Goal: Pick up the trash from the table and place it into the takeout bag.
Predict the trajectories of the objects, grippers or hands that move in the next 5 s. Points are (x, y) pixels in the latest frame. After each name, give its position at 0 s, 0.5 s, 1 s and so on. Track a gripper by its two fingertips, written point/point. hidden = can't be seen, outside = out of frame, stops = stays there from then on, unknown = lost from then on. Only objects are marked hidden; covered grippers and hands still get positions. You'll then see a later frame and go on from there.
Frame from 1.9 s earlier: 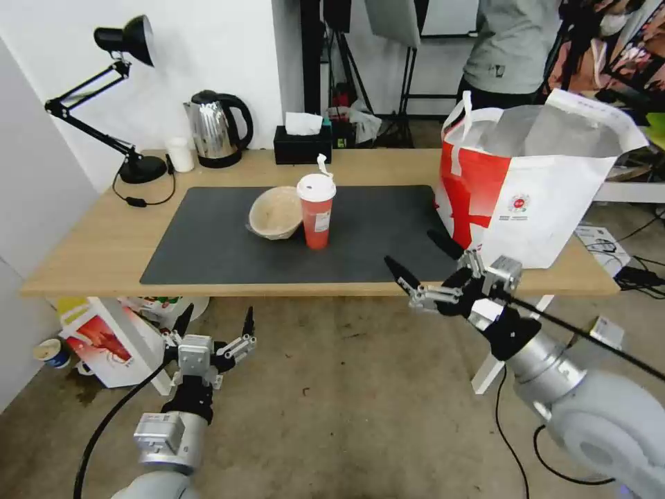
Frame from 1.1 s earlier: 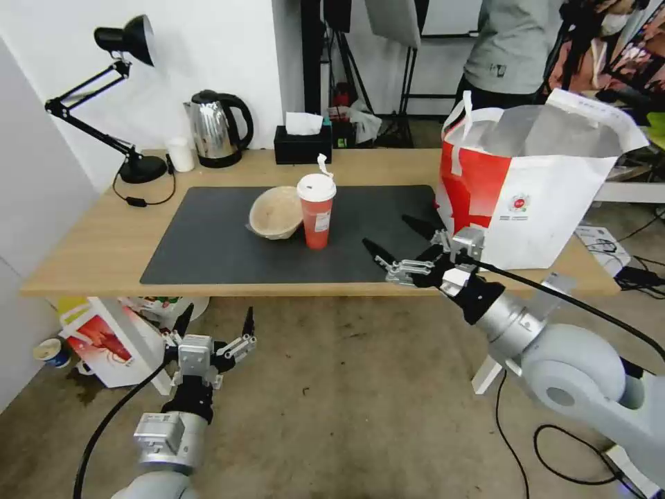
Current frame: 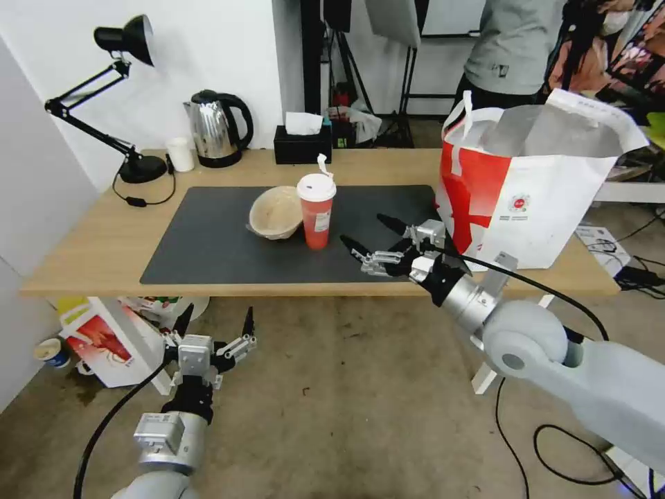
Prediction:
robot's right gripper: (376, 217)/(341, 237) (362, 211)/(327, 230) (351, 214)/(316, 232) (346, 213)/(311, 231) (352, 212)/(317, 229) (352, 211)/(316, 226) (350, 209)/(314, 223) (348, 210)/(312, 224) (340, 210)/(305, 224) (340, 208)/(305, 221) (340, 206)/(305, 218)

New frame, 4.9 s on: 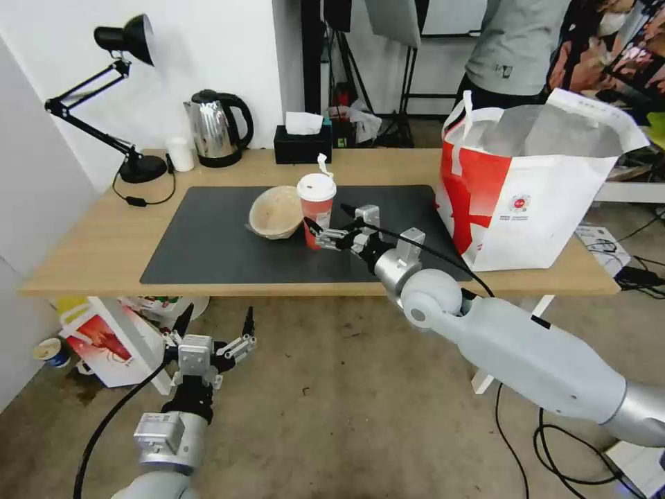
red cup with white lid: (317, 211) (317, 211) (317, 211) (317, 211) (317, 211) (317, 211) (316, 208) (321, 205) (325, 199) (334, 183) (352, 156)
robot's right gripper: (340, 206)/(305, 218) (340, 204)/(305, 217) (331, 206)/(297, 218) (335, 202)/(300, 213) (337, 202)/(302, 212) (331, 206)/(299, 215) (324, 206)/(308, 211) (321, 206)/(318, 207) (323, 204)/(321, 205) (331, 192)/(329, 192) (350, 164)/(348, 164)

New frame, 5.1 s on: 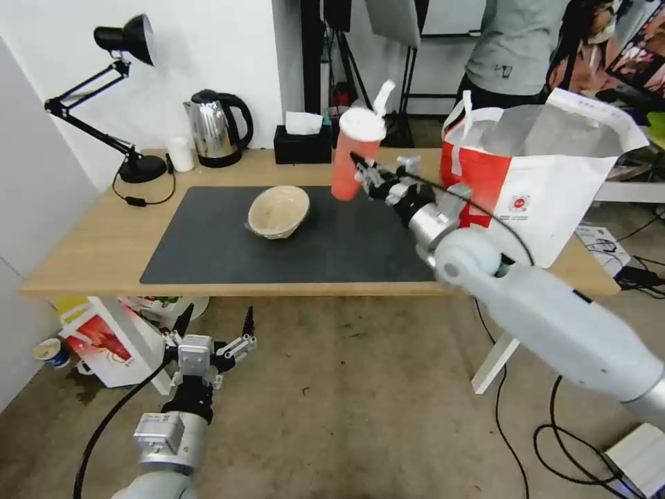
red cup with white lid: (355, 151) (382, 80) (426, 19) (480, 19) (518, 23) (532, 30) (545, 38) (548, 46) (542, 59) (545, 80) hidden
robot's right gripper: (356, 151)/(354, 152) (378, 90)/(376, 90) (427, 23)/(425, 22) (498, 6)/(496, 6) (523, 37)/(521, 36) (542, 53)/(539, 53) (554, 49)/(552, 49) (548, 46)/(546, 46) (542, 57)/(537, 57) (567, 58)/(533, 59) (580, 62)/(529, 63)

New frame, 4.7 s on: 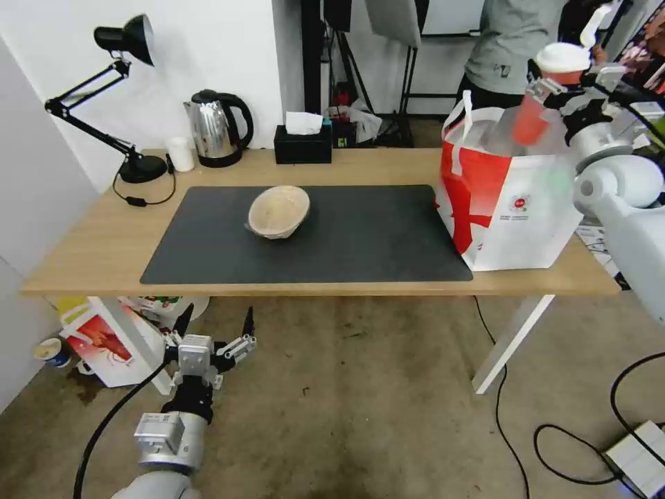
robot's right gripper: (573, 59)/(531, 60) (578, 63)/(527, 64) (554, 62)/(505, 62) (500, 57)/(457, 55) (480, 68)/(432, 72) (483, 103)/(430, 111) (537, 143)/(473, 149) (551, 176)/(483, 177) (549, 206)/(478, 203) (513, 248)/(447, 246) (486, 278)/(422, 281)

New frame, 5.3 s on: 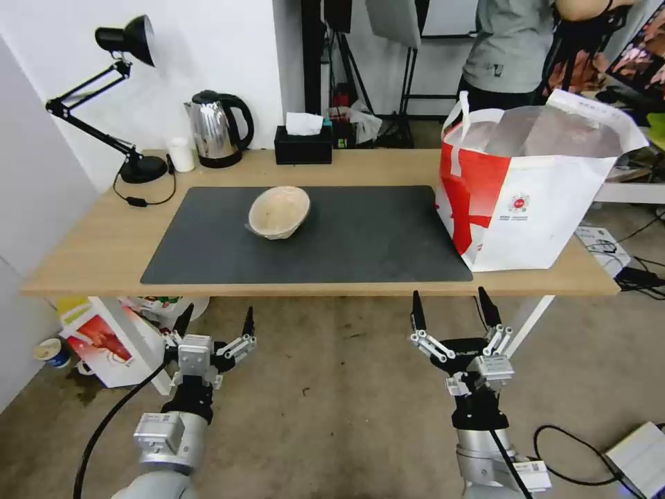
robot's left gripper: (194, 307)/(250, 310) (194, 307)/(250, 310) (194, 307)/(250, 310) (194, 307)/(250, 310) (194, 307)/(250, 310) (194, 307)/(250, 310) (194, 307)/(250, 310) (194, 307)/(250, 310) (194, 307)/(250, 310) (199, 290)/(250, 296) (191, 279)/(241, 287)
robot's right gripper: (481, 284)/(418, 288) (474, 306)/(413, 310) (474, 306)/(413, 310) (477, 298)/(415, 302) stops

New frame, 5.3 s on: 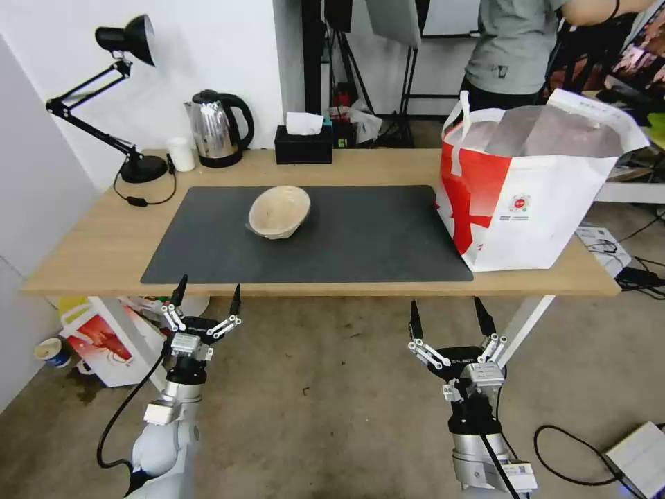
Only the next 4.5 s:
robot's left gripper: (188, 277)/(238, 286) (166, 255)/(227, 269) (139, 233)/(211, 252) (153, 194)/(218, 219) (182, 189)/(238, 213) (207, 181)/(254, 201) (221, 189)/(262, 204) (227, 195)/(265, 207) (236, 190)/(271, 198) (242, 182)/(276, 189)

